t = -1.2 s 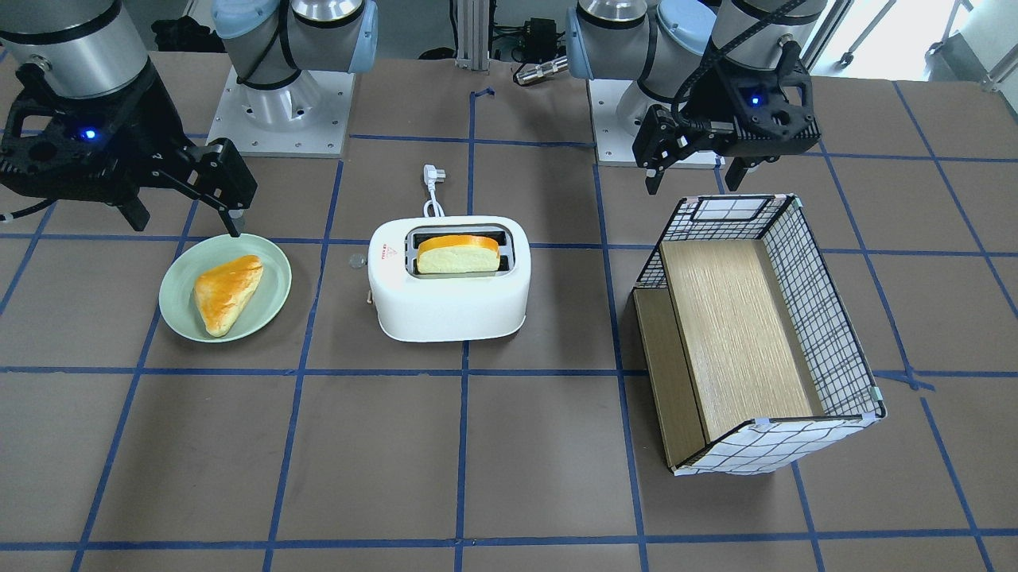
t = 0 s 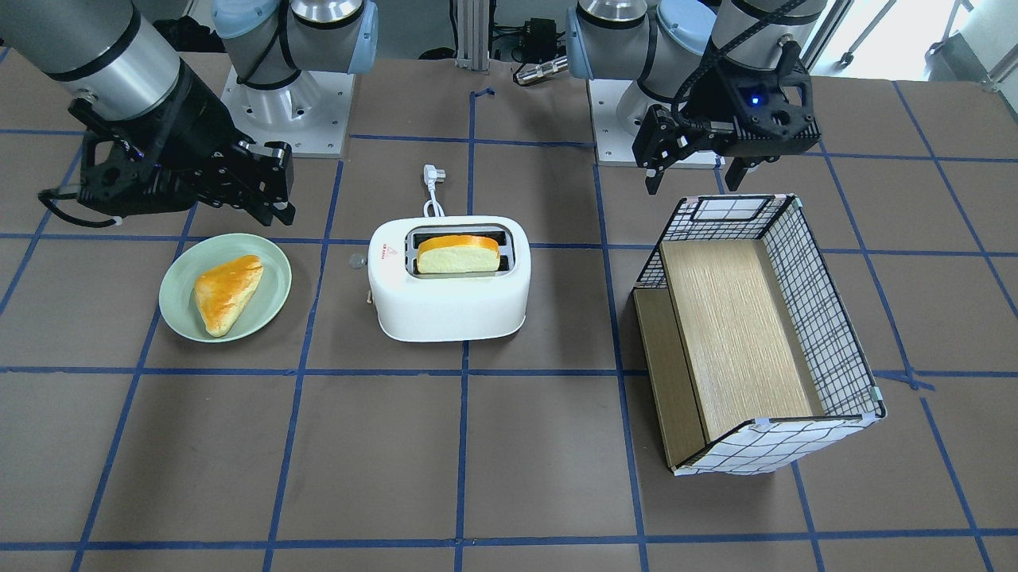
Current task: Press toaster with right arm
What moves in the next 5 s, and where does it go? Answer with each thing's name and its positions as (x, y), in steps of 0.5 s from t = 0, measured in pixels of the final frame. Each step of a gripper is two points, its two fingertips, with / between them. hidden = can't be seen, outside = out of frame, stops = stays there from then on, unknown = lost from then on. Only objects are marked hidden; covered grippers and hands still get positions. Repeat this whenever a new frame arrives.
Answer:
left gripper: (291, 221)/(267, 222) (323, 225)/(312, 232) (344, 233)/(340, 242) (357, 243)/(353, 252) (367, 253)/(364, 262) (367, 260)/(364, 268) (366, 265)/(363, 273) (364, 268)/(361, 276) (342, 261)/(339, 270) (320, 254)/(315, 263) (272, 232)/(266, 240)

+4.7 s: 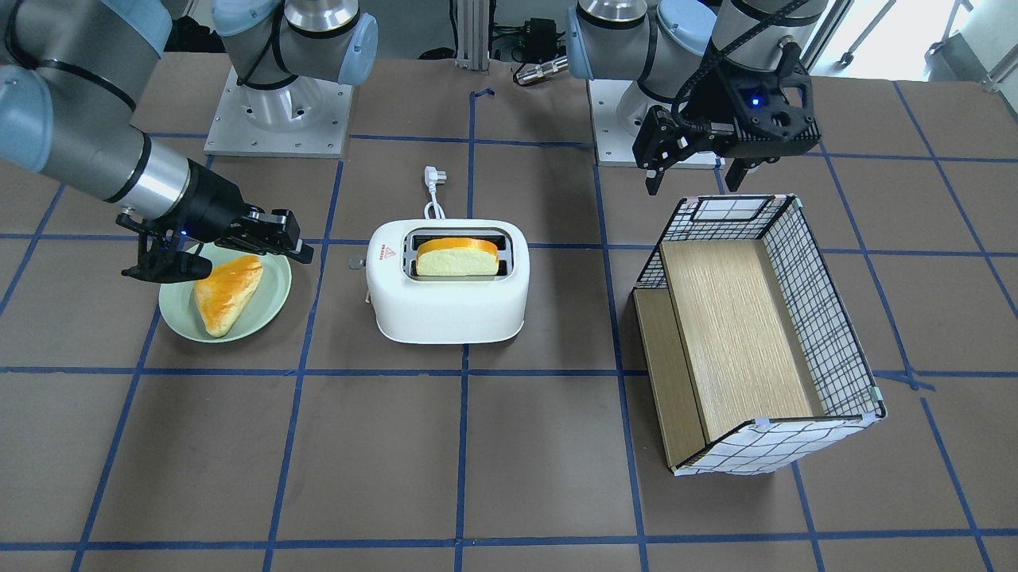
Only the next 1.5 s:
left gripper: (312, 251)/(307, 261) (256, 224)/(247, 231) (259, 227)/(221, 225) (272, 238)/(187, 233)

